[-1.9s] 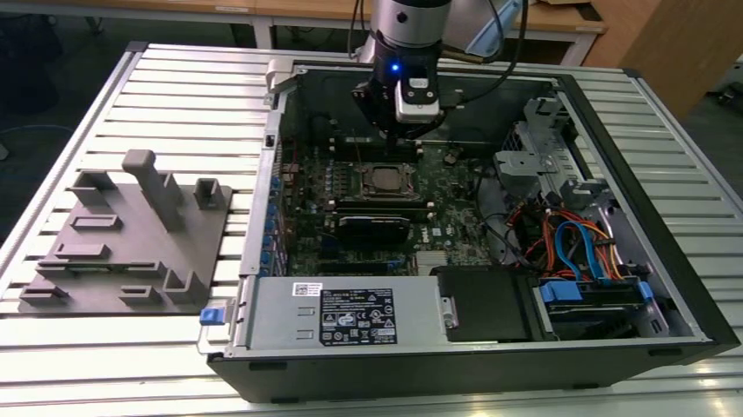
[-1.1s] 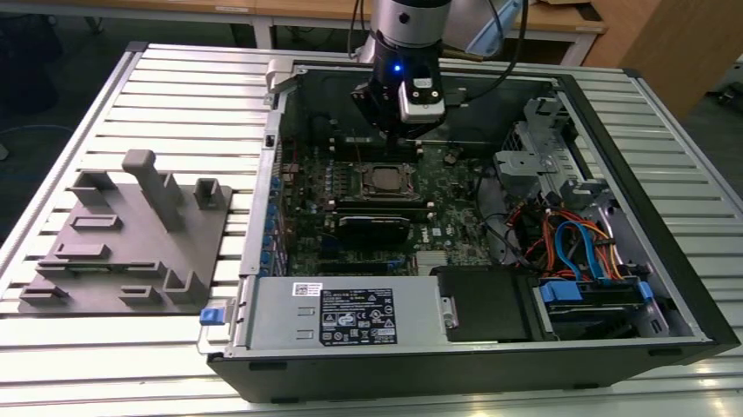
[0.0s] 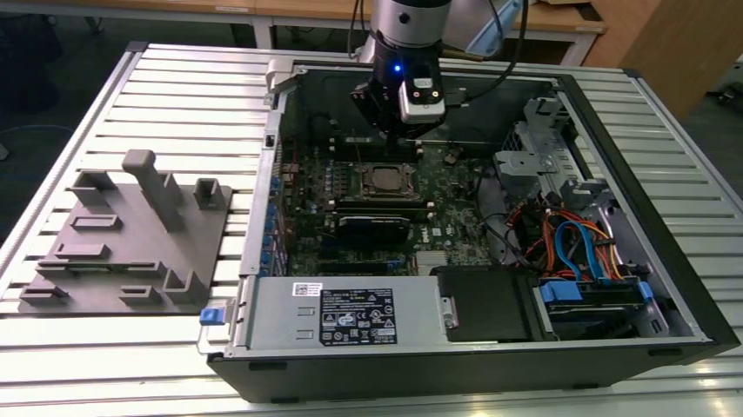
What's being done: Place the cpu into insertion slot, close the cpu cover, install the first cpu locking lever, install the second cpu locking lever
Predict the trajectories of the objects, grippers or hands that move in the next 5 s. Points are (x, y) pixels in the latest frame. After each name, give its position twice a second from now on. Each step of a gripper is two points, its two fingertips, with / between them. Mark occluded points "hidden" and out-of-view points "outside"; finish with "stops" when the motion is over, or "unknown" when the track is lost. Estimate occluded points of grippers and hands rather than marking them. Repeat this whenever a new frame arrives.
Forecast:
gripper: (391, 159)/(391, 159) (390, 160)/(390, 160) (390, 160)/(390, 160) (387, 161)/(387, 161) (376, 161)/(376, 161) (374, 161)/(374, 161) (374, 162)/(374, 162) (371, 162)/(371, 162) (360, 162)/(360, 162) (353, 162)/(353, 162) (353, 162)/(353, 162)

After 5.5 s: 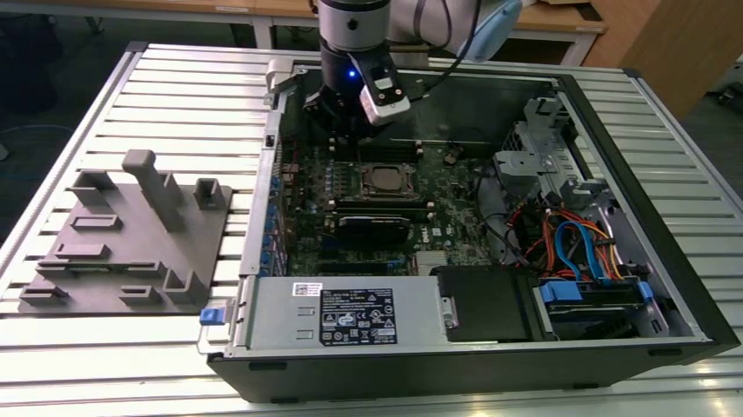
gripper: (353, 162)/(353, 162) (353, 162)/(352, 162) (349, 162)/(349, 162) (348, 161)/(348, 161) (348, 159)/(348, 159) (347, 156)/(347, 156) (347, 153)/(347, 153) stops

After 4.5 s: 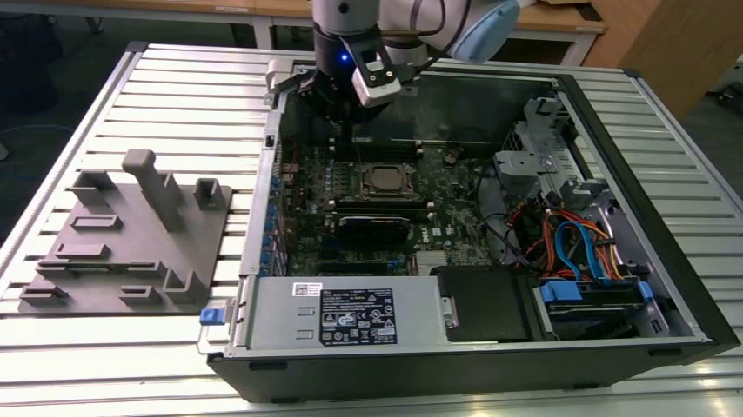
metal cpu locking lever: (359, 154) (359, 153) (360, 153) (361, 152) (361, 152) (362, 151) (362, 151) (364, 151) (371, 152) (382, 154) (382, 154)

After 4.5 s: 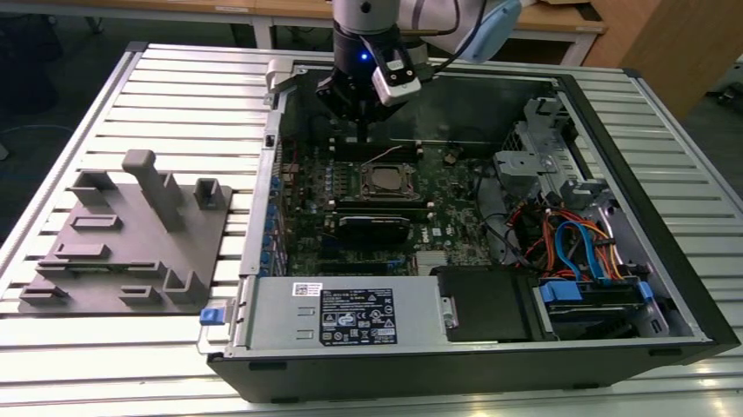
gripper: (362, 146)/(362, 146) (362, 146)/(362, 146) (369, 146)/(369, 146) (376, 146)/(376, 146) stops

